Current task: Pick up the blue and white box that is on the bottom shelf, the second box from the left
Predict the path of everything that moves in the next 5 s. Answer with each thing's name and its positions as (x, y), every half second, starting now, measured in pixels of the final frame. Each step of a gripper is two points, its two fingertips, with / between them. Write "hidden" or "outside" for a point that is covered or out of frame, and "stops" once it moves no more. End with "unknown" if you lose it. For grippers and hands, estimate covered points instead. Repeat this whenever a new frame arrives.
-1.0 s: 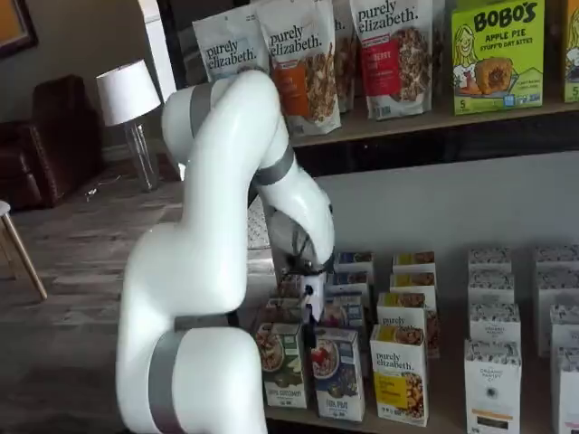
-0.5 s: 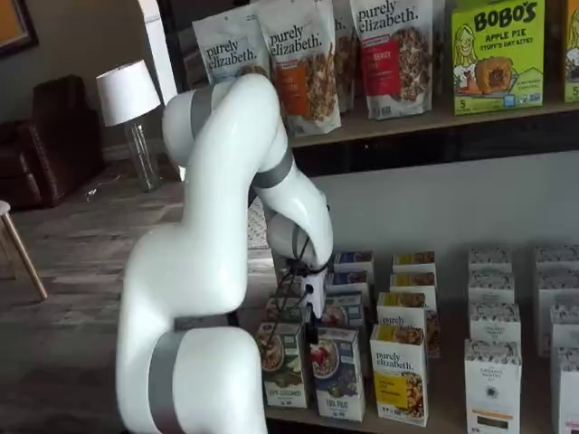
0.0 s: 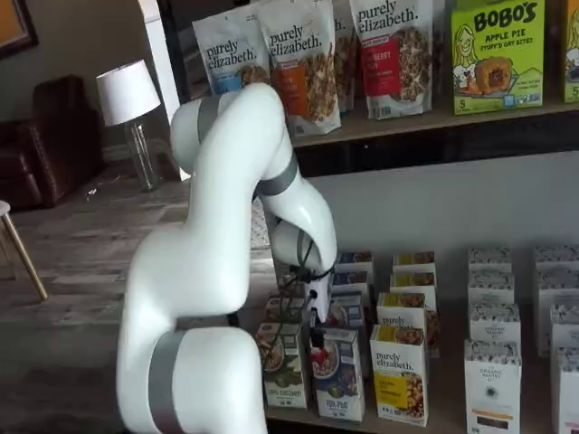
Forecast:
blue and white Flax Plus box: (337, 373) (337, 373) (337, 373) (337, 373) (337, 373) (337, 373) (337, 374) (336, 374) (335, 374) (331, 376) (324, 381)
gripper: (318, 343)/(324, 314) (324, 345)/(329, 316) (328, 346)/(333, 318) (328, 352)/(333, 325) (329, 354)/(334, 327) (329, 352)/(333, 331) (330, 352)/(334, 332) (330, 351)/(333, 336) (329, 351)/(332, 336) (325, 348)/(328, 333) (319, 351)/(323, 335)

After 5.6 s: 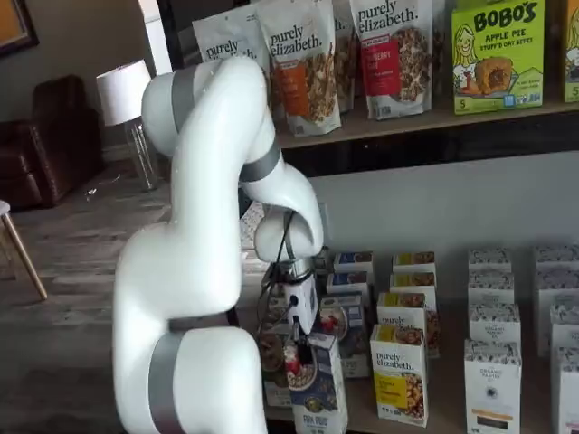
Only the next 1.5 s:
blue and white Flax Plus box: (316, 386) (300, 370) (287, 343) (281, 323)
gripper: (307, 356)/(312, 341) (292, 342)/(298, 327) (275, 309)/(282, 294) (273, 284)/(280, 268)

